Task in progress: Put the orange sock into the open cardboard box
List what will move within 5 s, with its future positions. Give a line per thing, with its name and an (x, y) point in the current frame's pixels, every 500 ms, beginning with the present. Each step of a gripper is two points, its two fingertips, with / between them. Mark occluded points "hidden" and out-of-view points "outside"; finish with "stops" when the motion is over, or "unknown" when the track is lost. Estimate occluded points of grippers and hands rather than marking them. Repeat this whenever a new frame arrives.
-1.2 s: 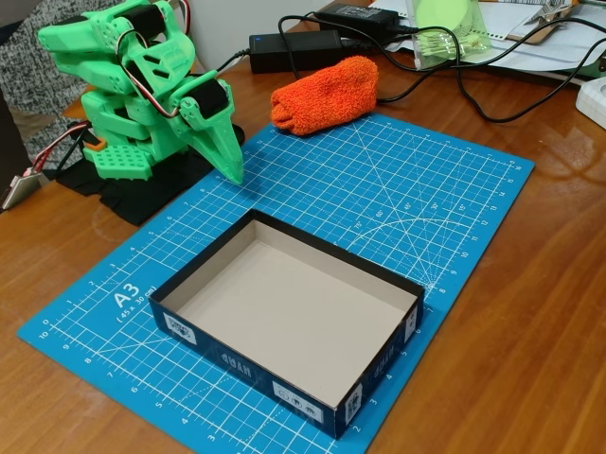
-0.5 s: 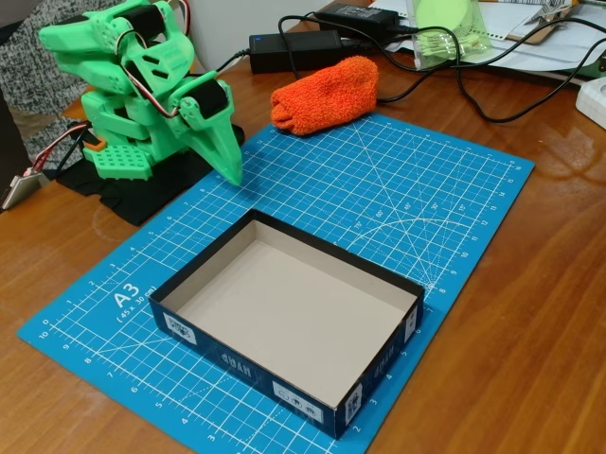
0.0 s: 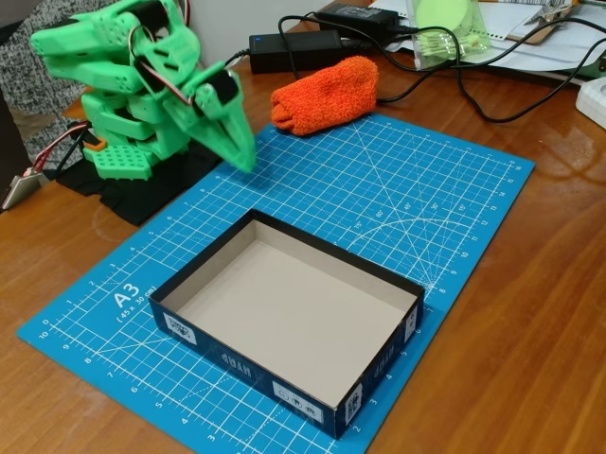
orange sock: (325, 96) (325, 96) (325, 96) (325, 97) (326, 100) (368, 69) (396, 42) (330, 144) (283, 197) (277, 240) (281, 274)
gripper: (251, 167)/(252, 166) (328, 61)/(351, 37) (329, 78)/(326, 56) (336, 101)/(326, 82) (330, 123)/(327, 117) (386, 76)/(387, 73) (402, 53)/(406, 50) (331, 172)/(336, 170) (287, 213)/(292, 210) (271, 273)/(275, 270) (255, 263)/(310, 222)

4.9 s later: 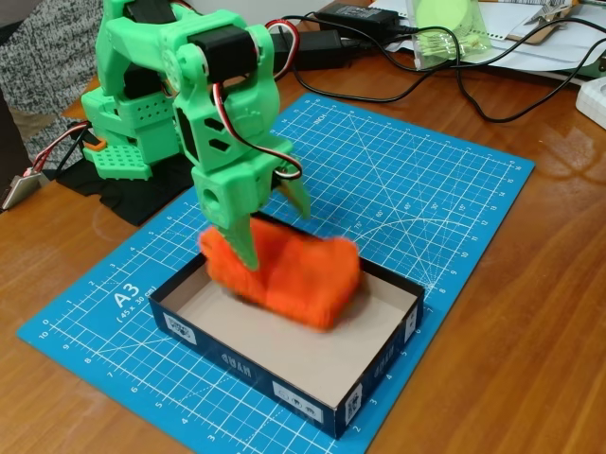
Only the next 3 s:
gripper: (257, 270)/(298, 240) (249, 240)/(293, 213) (294, 120)/(294, 120) (248, 172)/(248, 172) stops

